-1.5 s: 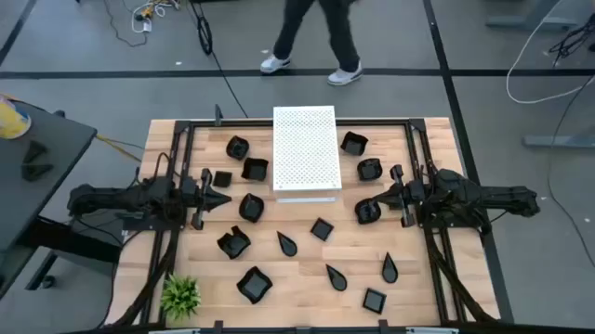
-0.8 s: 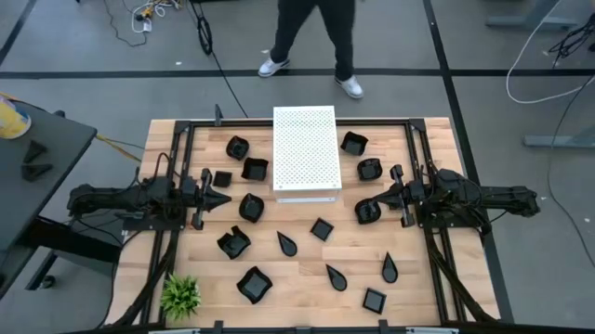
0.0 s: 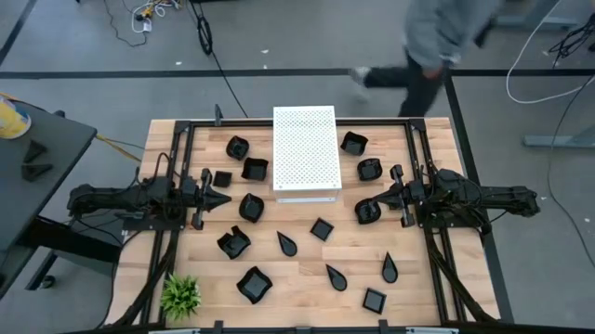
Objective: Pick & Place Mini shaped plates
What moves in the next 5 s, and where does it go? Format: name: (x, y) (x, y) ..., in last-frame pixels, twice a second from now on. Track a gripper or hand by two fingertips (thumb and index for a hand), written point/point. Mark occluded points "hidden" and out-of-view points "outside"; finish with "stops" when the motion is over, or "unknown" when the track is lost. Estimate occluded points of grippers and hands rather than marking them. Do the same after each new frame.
robot's left gripper: (232, 199)/(232, 199) (232, 199)/(232, 199) (232, 199)/(232, 199) (232, 199)/(232, 199) (232, 199)/(232, 199) (232, 199)/(232, 199) (232, 199)/(232, 199) (232, 199)/(232, 199) (232, 199)/(232, 199) (231, 197)/(231, 197) (213, 186)/(213, 186)
robot's right gripper: (374, 199)/(374, 198) (374, 199)/(374, 198) (374, 199)/(374, 198) (374, 199)/(374, 198) (374, 199)/(374, 198) (374, 199)/(374, 198) (374, 199)/(374, 198) (374, 199)/(374, 198) (374, 199)/(374, 198) (375, 198)/(375, 197) (383, 187)/(383, 186)

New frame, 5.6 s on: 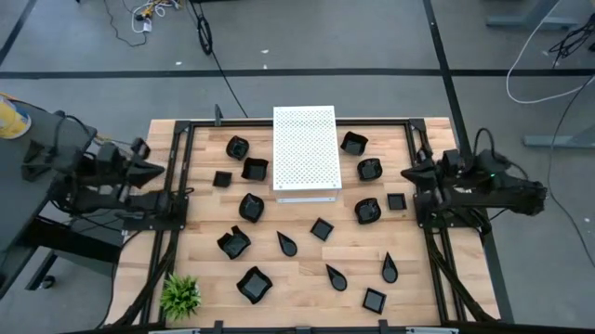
robot's left gripper: (162, 167)/(162, 167) (145, 155)/(145, 155) (140, 150)/(140, 150) (141, 152)/(141, 153) (141, 161)/(141, 161) stops
robot's right gripper: (403, 174)/(402, 173) (417, 163)/(416, 162) (433, 159)/(433, 158) (437, 162)/(437, 160) (437, 162)/(437, 161) (437, 162)/(437, 161) (437, 162)/(437, 161) (437, 162)/(437, 161) (441, 154)/(440, 153) (424, 148)/(424, 147) (407, 151)/(407, 150)

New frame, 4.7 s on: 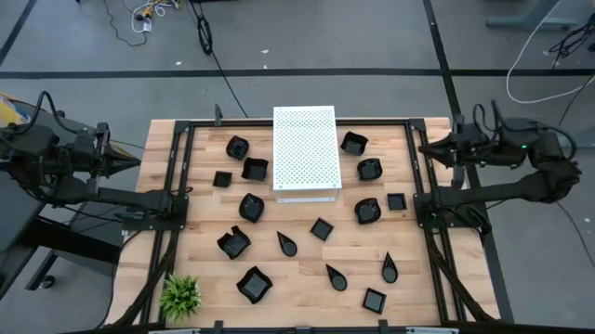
robot's right gripper: (415, 150)/(416, 149) (403, 152)/(403, 151) (397, 154)/(397, 153) (390, 148)/(390, 147) (390, 136)/(391, 135) (387, 127)/(387, 126) (384, 116)/(385, 116) (377, 123)/(378, 123) (369, 133)/(376, 135) (367, 134)/(375, 136) (364, 140)/(372, 142)

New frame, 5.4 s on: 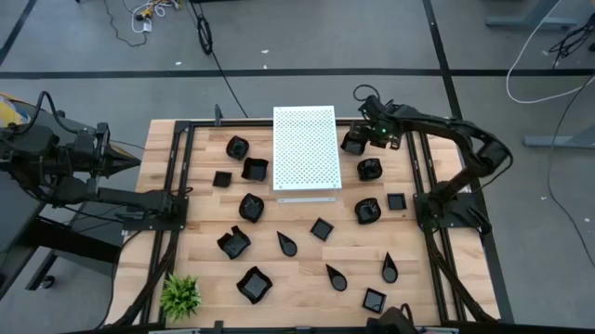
black wavy square mini plate: (354, 143) (354, 143) (354, 143) (354, 143) (354, 143) (354, 143) (354, 143) (354, 143) (354, 141) (353, 135) (353, 127)
robot's right gripper: (360, 141)/(368, 144) (358, 147)/(367, 150) (358, 146)/(366, 148) (357, 145)/(365, 148) (358, 143)/(366, 147) (358, 145)/(366, 149) (358, 145)/(365, 148) (360, 146)/(363, 147) (361, 145)/(362, 145) (361, 141)/(361, 141) (362, 127)/(363, 128)

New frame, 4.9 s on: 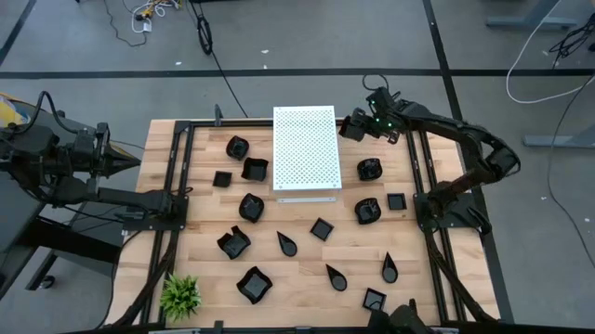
black wavy square mini plate: (352, 129) (352, 117) (341, 103) (330, 99) (321, 113) (322, 120) stops
human hand: outside outside outside outside (414, 332)/(424, 327) (407, 332)/(419, 324) (402, 332)/(412, 323) (403, 332)/(412, 324) (405, 332)/(415, 325) outside outside
robot's right gripper: (362, 130)/(362, 130) (359, 121)/(359, 121) (349, 104)/(349, 104) (335, 99)/(336, 99) (327, 114)/(327, 115) (329, 120)/(330, 120) (330, 121)/(331, 121) (330, 122)/(331, 122) (329, 121)/(332, 122) (333, 115)/(338, 116) (342, 128)/(347, 129)

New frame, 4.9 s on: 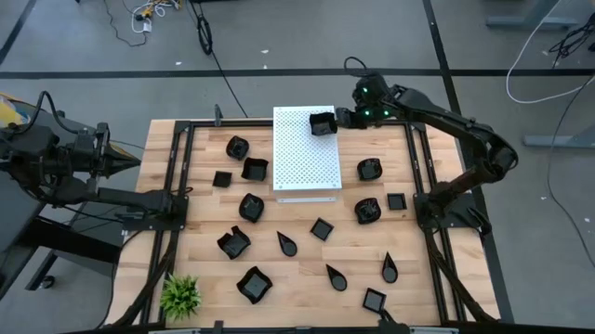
black rounded mini plate: (370, 169) (370, 169) (370, 169) (370, 169) (370, 169) (370, 169) (370, 169) (366, 169) (359, 162) (356, 151) (363, 139)
robot's right gripper: (338, 125)/(343, 126) (356, 144)/(360, 144) (375, 159)/(380, 160) (379, 169)/(385, 170) (378, 172)/(383, 174) (374, 173)/(380, 174) (375, 174)/(378, 175) (372, 173)/(373, 173) (367, 163)/(367, 163) (365, 152)/(365, 152) (371, 141)/(371, 141)

